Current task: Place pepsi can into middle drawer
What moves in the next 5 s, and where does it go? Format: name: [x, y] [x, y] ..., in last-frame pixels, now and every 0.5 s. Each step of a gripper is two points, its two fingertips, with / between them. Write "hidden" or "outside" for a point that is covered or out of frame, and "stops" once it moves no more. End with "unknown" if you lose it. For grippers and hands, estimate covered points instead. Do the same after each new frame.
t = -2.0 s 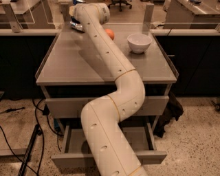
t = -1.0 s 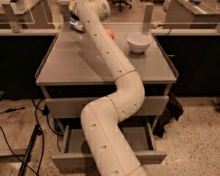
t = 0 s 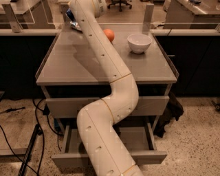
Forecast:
blue pepsi can: [75, 11] [75, 11] [75, 12] [75, 15] [77, 19] [77, 20] [78, 21] [81, 18] [84, 16] [86, 25] [85, 34]
robot gripper: [79, 14]/[70, 5] [79, 14]/[70, 4] [78, 16]/[70, 6] [79, 20]/[71, 10] [80, 23]/[72, 14] [80, 25]/[72, 16] [80, 25]/[73, 16] [84, 26]/[76, 14] [87, 26]/[78, 14] [88, 33]/[79, 20] [88, 42]/[77, 29]

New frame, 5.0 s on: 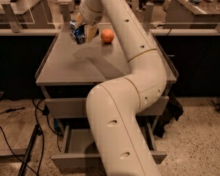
blue pepsi can: [85, 34] [83, 36] [84, 42] [88, 47] [98, 38] [106, 27] [105, 21] [114, 24] [115, 24] [110, 28] [107, 36]
robot gripper: [88, 42]/[77, 29] [85, 44]/[75, 31] [86, 50]/[76, 36] [89, 56]/[81, 41] [96, 46]/[92, 31] [101, 34]/[101, 18] [99, 28]/[101, 11] [107, 31]/[112, 14] [106, 31]/[112, 13] [98, 35]/[106, 16] [96, 44]/[104, 24]

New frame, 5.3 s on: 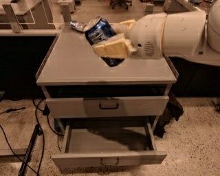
blue pepsi can: [104, 42] [104, 73] [103, 84] [109, 97] [114, 109] [116, 123] [115, 127] [115, 129] [114, 131] [111, 133] [107, 135]
robot gripper: [94, 49]/[103, 30] [95, 81]/[105, 62] [95, 91]/[105, 73] [101, 104]/[109, 86] [108, 118]/[114, 100] [110, 131]/[116, 114] [110, 135]/[115, 117] [111, 136]/[115, 120] [110, 137]/[114, 122] [107, 140]/[111, 125] [102, 142]/[107, 128]

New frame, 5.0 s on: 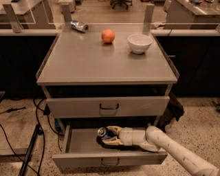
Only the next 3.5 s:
blue pepsi can: [107, 135] [101, 135] [96, 134] [96, 136] [97, 136] [97, 136] [93, 139] [86, 142]
robot gripper: [102, 142]/[107, 128] [97, 141]/[101, 127] [92, 141]/[96, 126] [93, 142]/[96, 128] [93, 143]/[97, 129] [94, 143]/[97, 129] [95, 146]/[99, 126] [96, 150]/[101, 121]

